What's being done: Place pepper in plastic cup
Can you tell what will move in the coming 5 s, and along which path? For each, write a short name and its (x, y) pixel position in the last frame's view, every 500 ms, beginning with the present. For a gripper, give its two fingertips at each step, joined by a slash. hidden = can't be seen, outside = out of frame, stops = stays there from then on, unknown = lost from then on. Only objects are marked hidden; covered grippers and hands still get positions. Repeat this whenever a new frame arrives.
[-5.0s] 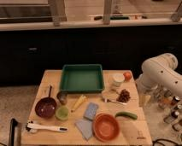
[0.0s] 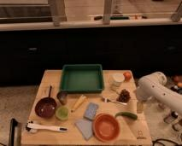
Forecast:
green chili pepper: (127, 115) (127, 115) (127, 115) (127, 115) (127, 115) (127, 115) (128, 117) (128, 116) (129, 114) (129, 112) (129, 109)
robot's right gripper: (139, 114)/(135, 95) (140, 115)/(135, 97) (140, 117)/(134, 99) (139, 119)/(133, 100) (136, 123)/(130, 104) (132, 120)/(129, 111) (131, 116)/(131, 115) (131, 116)/(131, 115) (133, 112)/(133, 111) (134, 110)/(133, 109) (134, 109)/(133, 108)

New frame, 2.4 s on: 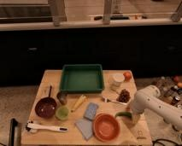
green chili pepper: (127, 115) (128, 117) (128, 117) (129, 114) (129, 112) (129, 110) (130, 110) (130, 110) (130, 111) stops
robot's right gripper: (133, 122)/(129, 110) (131, 116)/(131, 115) (131, 116)/(131, 115) (132, 113)/(132, 112) (134, 110)/(133, 109) (134, 109)/(134, 108) (136, 110)/(136, 108) (137, 110)/(137, 109) stops

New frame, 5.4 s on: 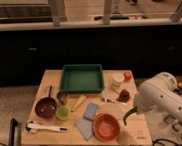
green chili pepper: (131, 112) (131, 112) (123, 110) (113, 109) (101, 109) (92, 109) (85, 110) (78, 112) (72, 113) (68, 114) (65, 115)
robot's right gripper: (137, 111)/(136, 110) (137, 111)/(137, 109) (129, 108)/(128, 107) (116, 106)/(115, 105) (103, 106)/(102, 105) (94, 105)/(93, 105) (86, 106)/(85, 106) (80, 108)/(79, 107) (72, 109)/(71, 109) (67, 112)/(66, 112) (65, 112)/(64, 112)

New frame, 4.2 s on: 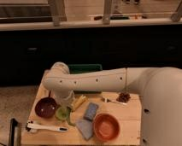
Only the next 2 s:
green chili pepper: (69, 114) (67, 114) (64, 115) (62, 115) (61, 116)
robot's right gripper: (69, 110)/(68, 110) (66, 112)/(65, 112) (64, 112)/(63, 112) (63, 113)/(61, 113) (61, 113)/(60, 113)

